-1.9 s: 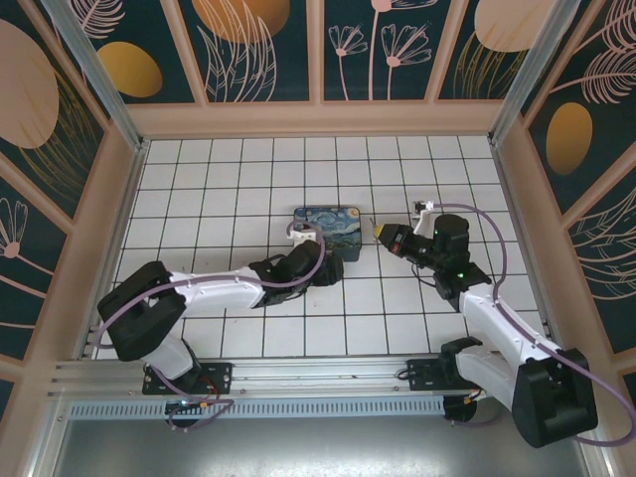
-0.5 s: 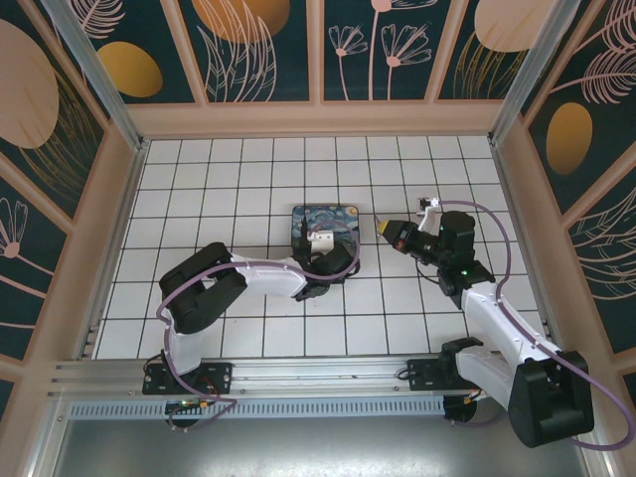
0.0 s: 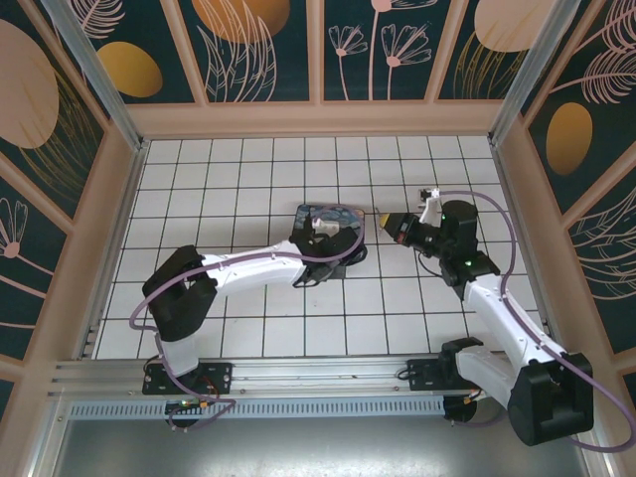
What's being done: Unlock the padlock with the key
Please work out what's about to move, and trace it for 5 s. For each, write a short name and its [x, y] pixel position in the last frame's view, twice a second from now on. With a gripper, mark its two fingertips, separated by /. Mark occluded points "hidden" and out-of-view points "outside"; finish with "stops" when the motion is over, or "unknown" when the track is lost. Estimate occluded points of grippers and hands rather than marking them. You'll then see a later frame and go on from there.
blue painted tin box: [329, 233] [333, 242] [326, 250] [319, 258] stops
robot's left gripper: [322, 261]/[331, 262] [322, 262]/[331, 263] [305, 267]/[316, 269] [306, 274]/[320, 276] [310, 257]/[334, 259] [293, 260]/[315, 259] [301, 293]/[331, 295] [302, 293]/[321, 293] [308, 290]/[319, 291] [333, 283]/[342, 284] [297, 296]/[313, 298]

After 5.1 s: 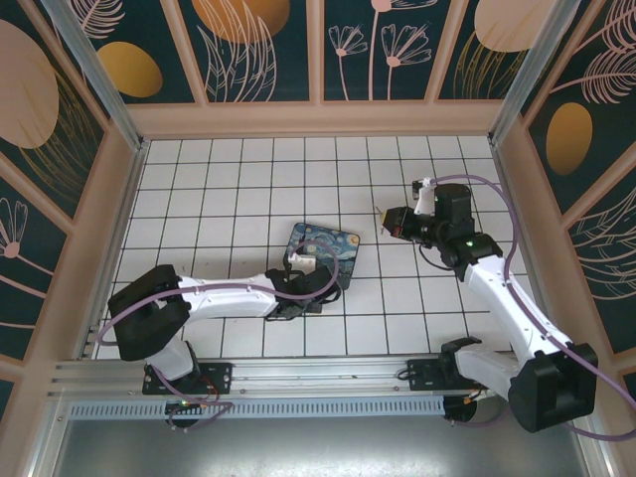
blue painted tin box: [322, 256] [322, 256] [323, 243] [323, 243] [324, 243] [324, 243] [328, 241] [334, 242] [336, 242] [338, 242] [342, 241]
small black padlock: hidden hidden hidden hidden [309, 270] [309, 270] hidden [326, 269] [327, 270] [329, 270] [335, 269]
small keys on a ring: [381, 217] [381, 217] [378, 218] [375, 218] [372, 219] [369, 220] [365, 225] stops
robot's left gripper: [298, 293]/[314, 295] [305, 287]/[319, 287] [311, 283]/[316, 283] [288, 278]/[306, 278] [285, 274]/[306, 275] [296, 274]/[317, 281] [310, 266]/[327, 274] [321, 269]/[331, 277] [324, 271]/[332, 277] [328, 272]/[333, 275] [332, 269]/[335, 270]
robot's right gripper: [383, 217]/[383, 217] [382, 217]/[382, 217] [379, 217]/[380, 218] [380, 217]/[380, 217] [374, 220]/[375, 220] [372, 221]/[372, 221] [368, 223]/[368, 223] [367, 223]/[368, 224] stops

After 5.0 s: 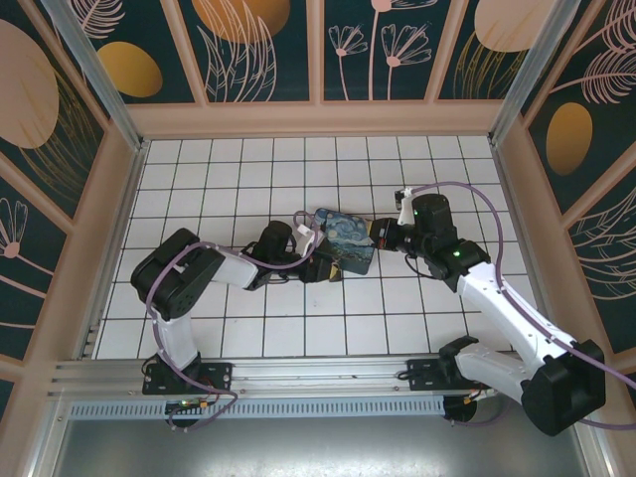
blue painted tin box: [342, 241] [344, 240] [349, 238] [349, 235] [344, 225] [341, 219] [338, 216] [335, 215] [334, 215] stops
small black padlock: [335, 269] [338, 268] [345, 269] [348, 262] [345, 236] [343, 226] [340, 224] [337, 223] stops
small keys on a ring: [367, 229] [368, 228] [369, 229] [370, 234] [366, 251] [358, 257] [353, 250] [350, 241] [348, 241] [346, 240] [344, 236]
robot's left gripper: [332, 268]/[336, 270] [335, 270]/[341, 273] [344, 270]/[346, 271] [345, 265]/[345, 265] [342, 233]/[342, 233] [338, 227]/[338, 227] [335, 223]/[335, 223] [332, 223]/[332, 223] [331, 221]/[331, 221] stops
robot's right gripper: [370, 228]/[370, 228] [371, 227]/[371, 227] [371, 229]/[372, 229] [375, 233]/[375, 233] [368, 253]/[369, 253] [358, 257]/[358, 257] [355, 245]/[355, 245] [352, 240]/[352, 241] [350, 241]/[350, 241] [348, 241]/[348, 241] [346, 237]/[346, 237]

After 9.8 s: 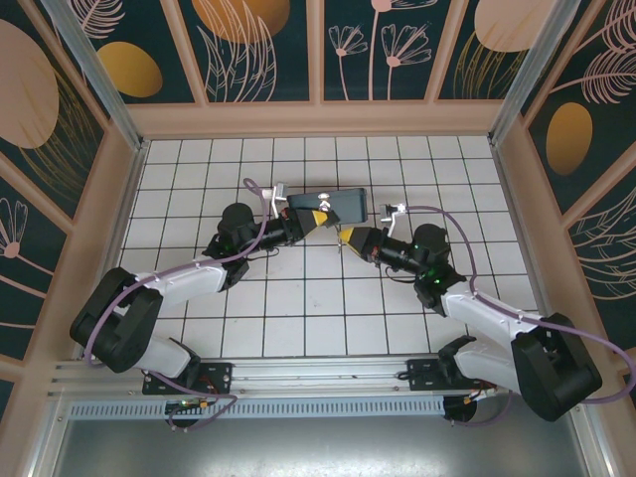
blue painted tin box: [327, 208] [326, 205] [325, 202] [324, 200] [325, 200] [325, 200] [327, 201] [322, 204] [316, 207] [313, 217] [313, 219]
small black padlock: [330, 217] [328, 214] [327, 211] [326, 209] [326, 208] [326, 208] [328, 208] [325, 211] [321, 215] [318, 224] [318, 226]
robot's left gripper: [324, 217]/[324, 217] [324, 217]/[324, 217] [323, 215]/[323, 215] [319, 208]/[319, 208] [320, 208]/[320, 208] [320, 208]/[320, 208] [322, 209]/[322, 209] [320, 208]/[320, 208] [315, 213]/[315, 213] [312, 222]/[312, 222] [312, 224]/[312, 224]
robot's right gripper: [341, 234]/[341, 234] [340, 233]/[340, 233] [339, 229]/[339, 229] [334, 223]/[334, 223] [335, 224]/[336, 224] [334, 224]/[335, 224] [339, 223]/[339, 223] [333, 219]/[333, 219] [340, 217]/[345, 217] [334, 238]/[346, 229] [330, 246]/[339, 236]

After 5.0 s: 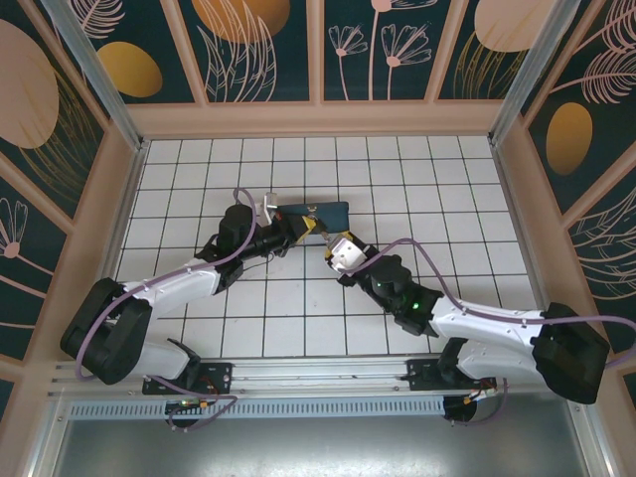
robot's right gripper: [330, 246]/[339, 236] [326, 246]/[334, 236] [326, 241]/[331, 234] [324, 237]/[328, 233] [324, 235]/[324, 235] [325, 232]/[326, 232] [328, 237]/[336, 234] [319, 251]/[329, 242] [319, 245]/[329, 235] [319, 244]/[327, 235] [316, 248]/[324, 239]

